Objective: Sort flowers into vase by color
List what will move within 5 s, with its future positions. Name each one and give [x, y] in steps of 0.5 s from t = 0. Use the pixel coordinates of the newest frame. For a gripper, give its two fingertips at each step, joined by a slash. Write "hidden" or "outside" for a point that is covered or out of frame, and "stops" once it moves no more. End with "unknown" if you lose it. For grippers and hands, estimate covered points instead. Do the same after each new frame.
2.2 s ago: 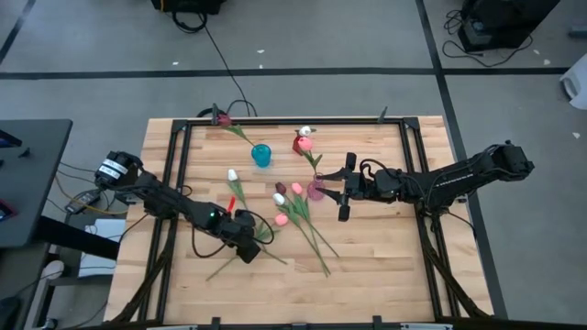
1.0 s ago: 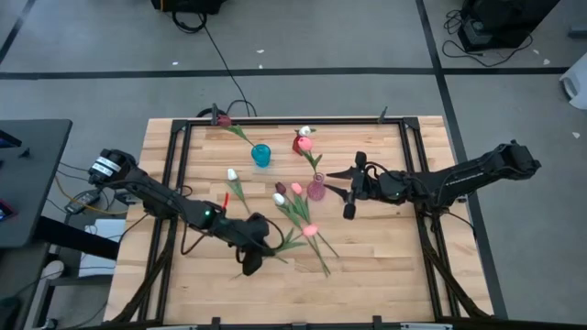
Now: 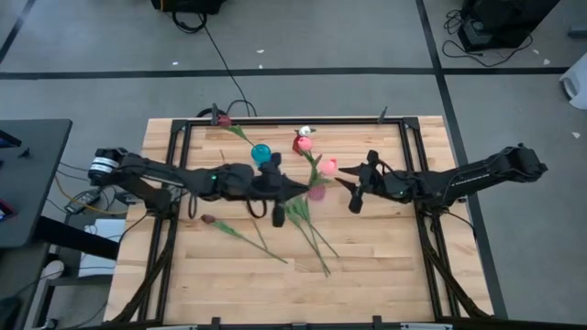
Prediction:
pink tulip: [305, 188] [326, 174] [335, 161] [334, 163] [332, 165] [337, 164] stops
robot's left gripper: [308, 187]/[309, 188] [331, 166]/[331, 167] [334, 161]/[334, 161] [330, 165]/[330, 166] [320, 166]/[323, 175] [311, 190]/[313, 201] [262, 217]/[268, 225] [240, 226]/[246, 234] [244, 243]/[252, 247] [240, 247]/[248, 250] [240, 254]/[249, 256]
robot's right gripper: [335, 178]/[338, 169] [345, 169]/[350, 161] [344, 169]/[350, 162] [344, 170]/[349, 163] [343, 171]/[348, 163] [343, 171]/[348, 163] [342, 171]/[347, 164] [342, 172]/[346, 164] [341, 171]/[346, 164] [337, 174]/[341, 165] [336, 176]/[339, 166]

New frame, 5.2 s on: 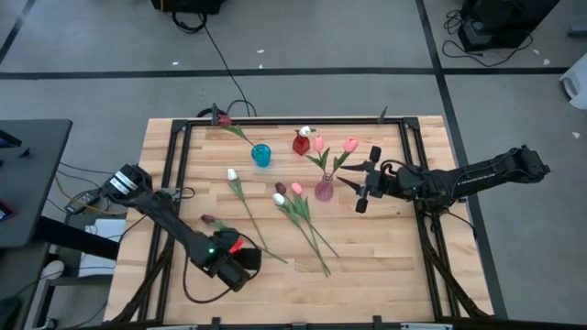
dark red tulip: [240, 237] [240, 237] [242, 236] [243, 236] [244, 236] [244, 236] [244, 236] [245, 235] [246, 232] [249, 218] [255, 213]
robot's left gripper: [238, 257]/[247, 258] [229, 252]/[238, 253] [236, 234]/[245, 235] [239, 235]/[248, 237] [240, 229]/[249, 233] [246, 223]/[249, 232] [247, 228]/[246, 237] [243, 233]/[241, 239] [244, 234]/[244, 235] [252, 215]/[251, 215] [256, 210]/[253, 211]

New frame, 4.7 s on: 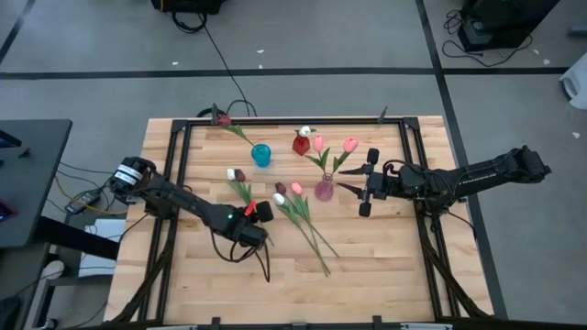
dark red tulip: [251, 210] [257, 214] [256, 215] [256, 215] [258, 215] [260, 214] [258, 208] [258, 192] [262, 170] [270, 144] [274, 129]
white tulip: [300, 229] [300, 229] [300, 229] [300, 229] [300, 229] [300, 229] [303, 233] [305, 238] stops
dark red tulip: [304, 217] [304, 217] [304, 217] [304, 217] [304, 217] [304, 217] [307, 223] [309, 227] stops
robot's left gripper: [253, 211]/[253, 211] [259, 208]/[252, 212] [253, 206]/[261, 213] [255, 212]/[264, 215] [251, 210]/[260, 213] [260, 214]/[263, 214] [254, 215]/[254, 215] [253, 204]/[253, 204] [257, 165]/[257, 165] [272, 144]/[272, 144] [275, 128]/[275, 128]

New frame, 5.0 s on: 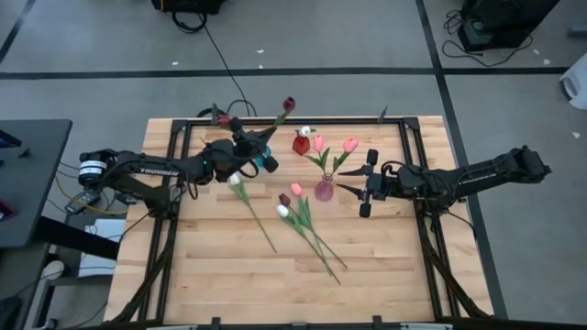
robot's left gripper: [275, 128]/[275, 128] [278, 129]/[278, 129] [271, 133]/[273, 135] [261, 136]/[268, 141] [270, 163]/[276, 171] [270, 193]/[274, 203] [257, 196]/[259, 206] [253, 204]/[254, 215] [247, 203]/[248, 214] stops
robot's right gripper: [337, 184]/[338, 174] [337, 185]/[338, 175] [337, 185]/[338, 175] [337, 185]/[338, 175] [337, 185]/[338, 175] [335, 188]/[336, 178] [328, 211]/[328, 203] [324, 224]/[327, 217] [334, 232]/[339, 227] [309, 229]/[314, 223] [309, 225]/[313, 220]

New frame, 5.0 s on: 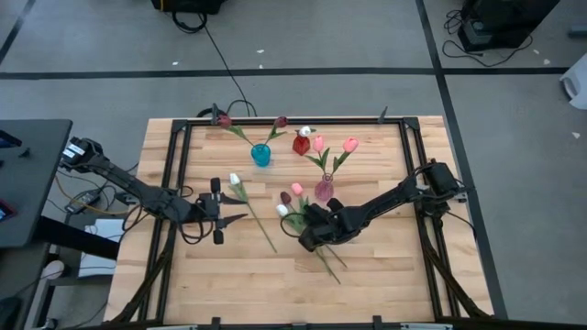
pink tulip: [310, 223] [311, 224] [313, 216] [315, 209] [303, 218] [295, 211] [290, 206] [290, 207] [291, 208] [294, 205] [300, 202]
robot's left gripper: [247, 203]/[248, 214] [247, 204]/[247, 215] [245, 195]/[247, 206] [245, 196]/[247, 206] [246, 199]/[247, 209] [257, 206]/[259, 216] [285, 209]/[286, 220] [301, 204]/[301, 215] [299, 209]/[299, 209] stops
robot's right gripper: [309, 225]/[313, 220] [311, 224]/[313, 222] [313, 220]/[313, 220] [314, 210]/[314, 210] [303, 217]/[303, 217] [293, 208]/[293, 208] [289, 204]/[289, 204] [289, 205]/[289, 205] [290, 206]/[291, 201] stops

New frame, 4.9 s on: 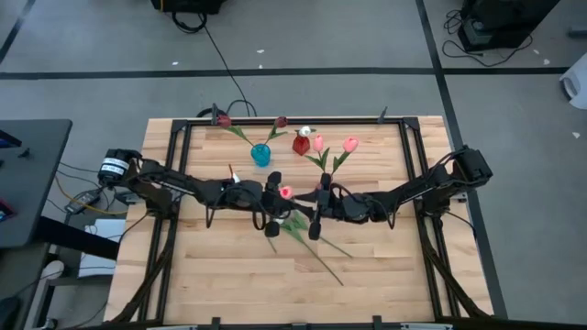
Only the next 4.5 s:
pink tulip: [297, 203] [313, 200] [326, 191] [329, 179] [327, 176] [328, 179] [328, 187] [328, 185] stops
robot's left gripper: [300, 207]/[300, 207] [299, 201]/[300, 209] [283, 196]/[283, 207] [273, 197]/[272, 207] [271, 197]/[271, 208] [271, 199]/[271, 209] [267, 198]/[267, 208] [249, 184]/[250, 194] [245, 183]/[246, 194] [239, 181]/[241, 192]
robot's right gripper: [290, 203]/[292, 196] [293, 204]/[294, 203] [328, 186]/[328, 185] [327, 173]/[327, 172] [322, 168]/[322, 167] [321, 179]/[325, 175] [325, 193]/[331, 183] [333, 198]/[339, 188] [333, 221]/[339, 211] [321, 239]/[325, 230]

